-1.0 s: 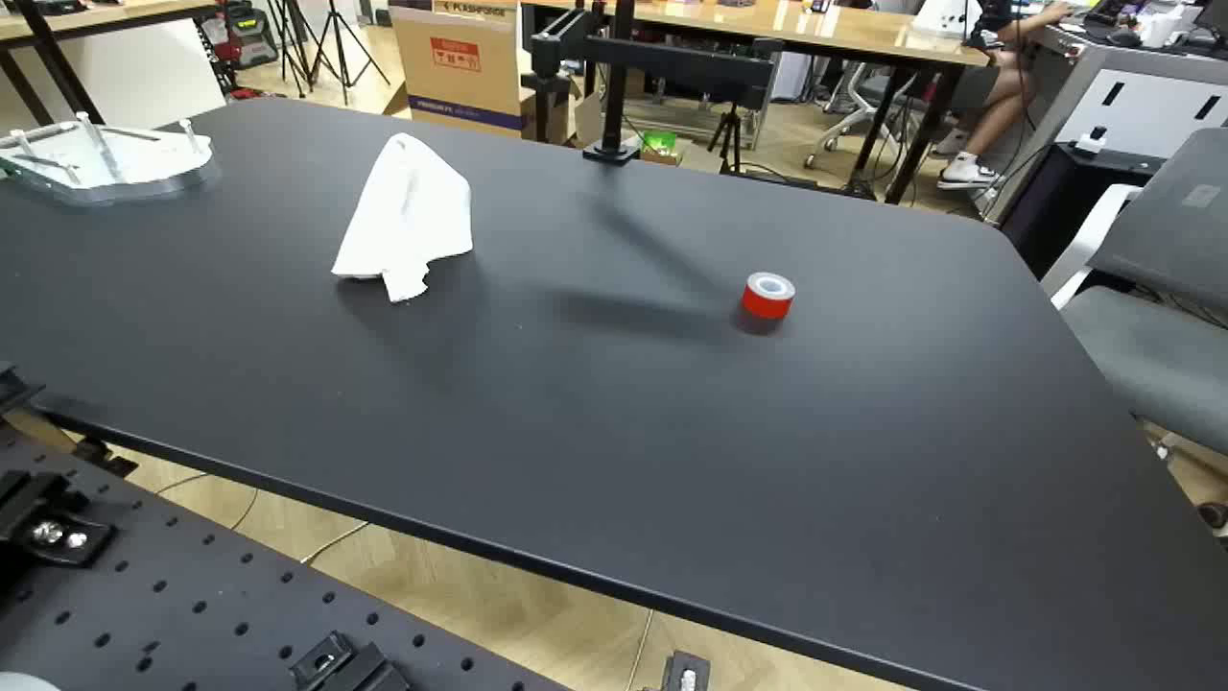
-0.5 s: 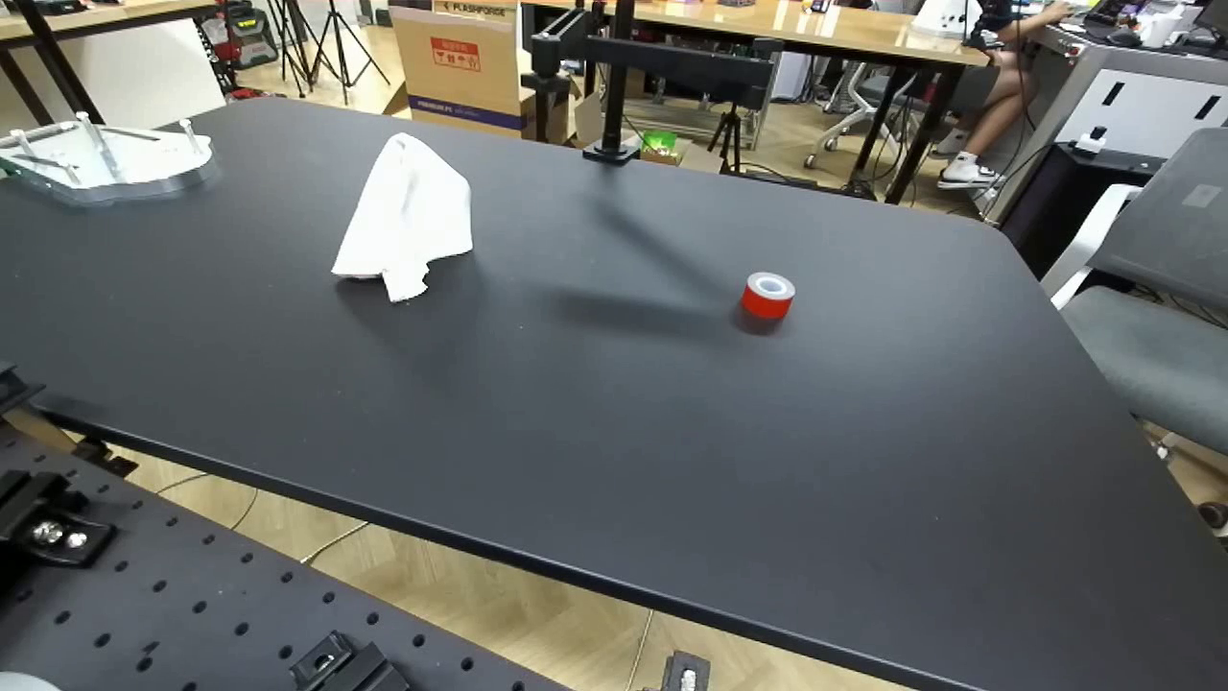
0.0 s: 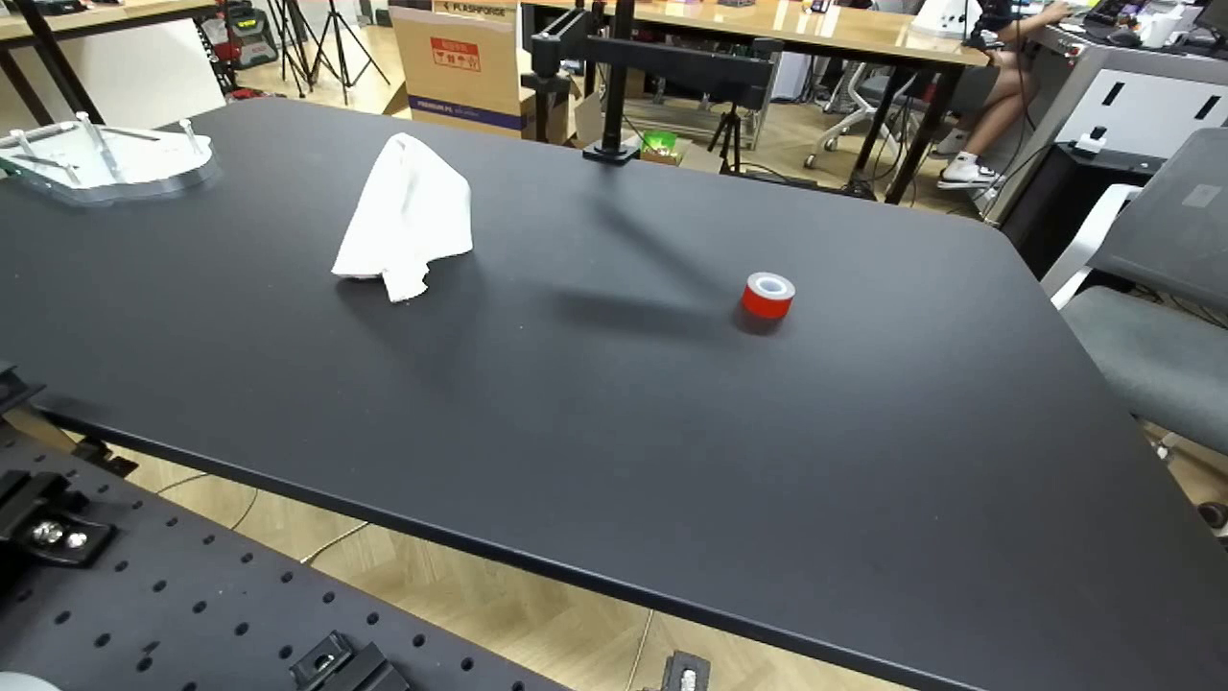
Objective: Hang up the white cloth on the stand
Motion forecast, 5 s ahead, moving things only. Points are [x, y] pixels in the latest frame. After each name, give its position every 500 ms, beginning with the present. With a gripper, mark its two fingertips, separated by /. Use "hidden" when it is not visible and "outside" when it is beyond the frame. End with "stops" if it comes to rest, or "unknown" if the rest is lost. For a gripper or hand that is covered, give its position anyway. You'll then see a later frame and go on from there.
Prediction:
white cloth: [405, 219] [405, 219] [405, 219] [405, 219] [405, 219] [405, 219] [405, 219] [405, 219] [402, 216] [400, 174] [403, 94]
black robot gripper: outside outside outside outside outside [377, 93]/[453, 93] [367, 129]/[434, 130] [376, 155]/[430, 161] [382, 156]/[405, 168] [384, 110]/[392, 119] [380, 19]/[390, 27]

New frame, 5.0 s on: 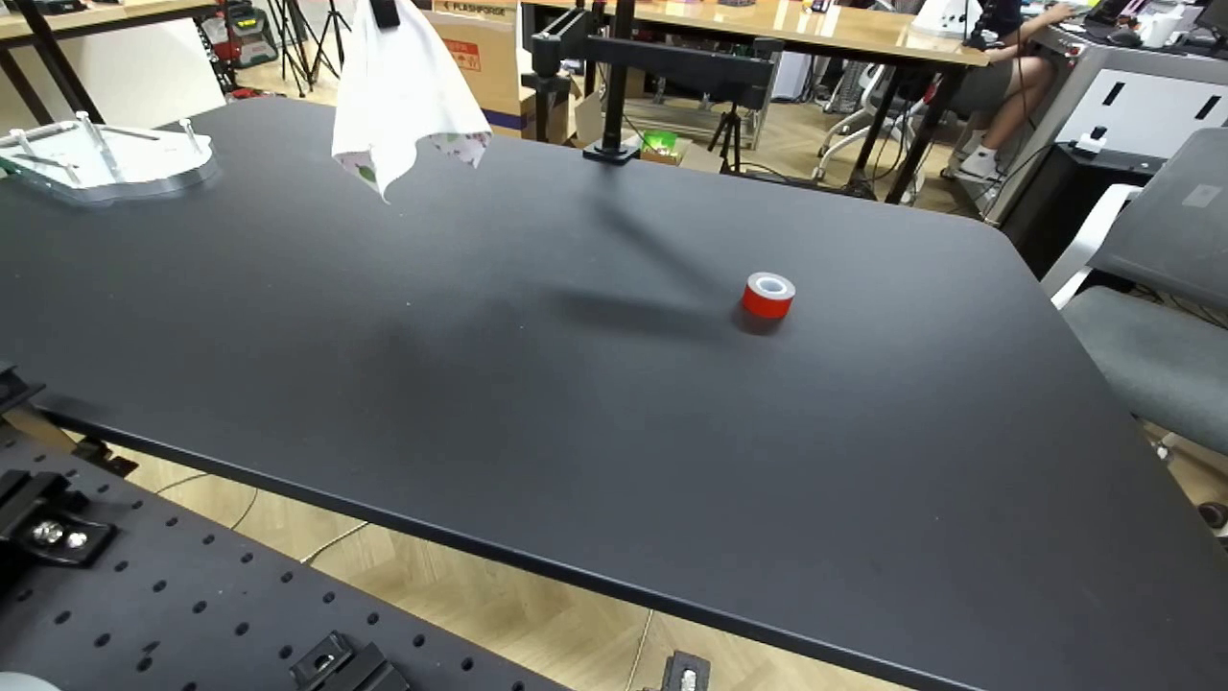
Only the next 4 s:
white cloth: [403, 94] [436, 19] hidden [528, 10] [545, 42] [537, 60] [539, 70] stops

